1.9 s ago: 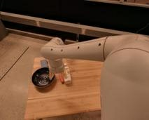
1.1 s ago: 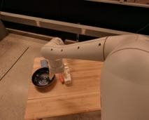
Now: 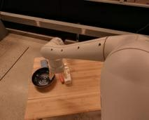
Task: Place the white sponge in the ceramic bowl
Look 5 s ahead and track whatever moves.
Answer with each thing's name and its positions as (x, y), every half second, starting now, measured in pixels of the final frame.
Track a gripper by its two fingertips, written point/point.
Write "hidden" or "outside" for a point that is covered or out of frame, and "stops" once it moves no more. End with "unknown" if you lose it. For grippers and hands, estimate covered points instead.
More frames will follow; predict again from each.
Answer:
robot's right gripper: (52, 79)/(67, 77) (52, 78)/(66, 76) (45, 64)/(60, 61) (44, 63)/(58, 58) (44, 61)/(57, 56) (45, 61)/(57, 57) (46, 60)/(57, 56) (39, 61)/(50, 56) (39, 60)/(49, 55) (39, 64)/(49, 60) (41, 65)/(51, 61)

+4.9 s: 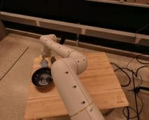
grey-white sponge: (44, 64) (45, 64) (43, 64) (43, 61) (43, 53) (40, 50) (40, 56) (41, 63) (40, 69) (41, 74) (41, 75)
robot's right gripper: (41, 64)/(50, 61) (42, 66)/(50, 63) (46, 65)/(47, 65) (47, 61)/(47, 61) (46, 51)/(46, 51) (43, 50)/(43, 50) (42, 55)/(43, 54) (43, 62)/(44, 62) (42, 70)/(43, 69) (42, 74)/(44, 73) (43, 74)/(44, 73)

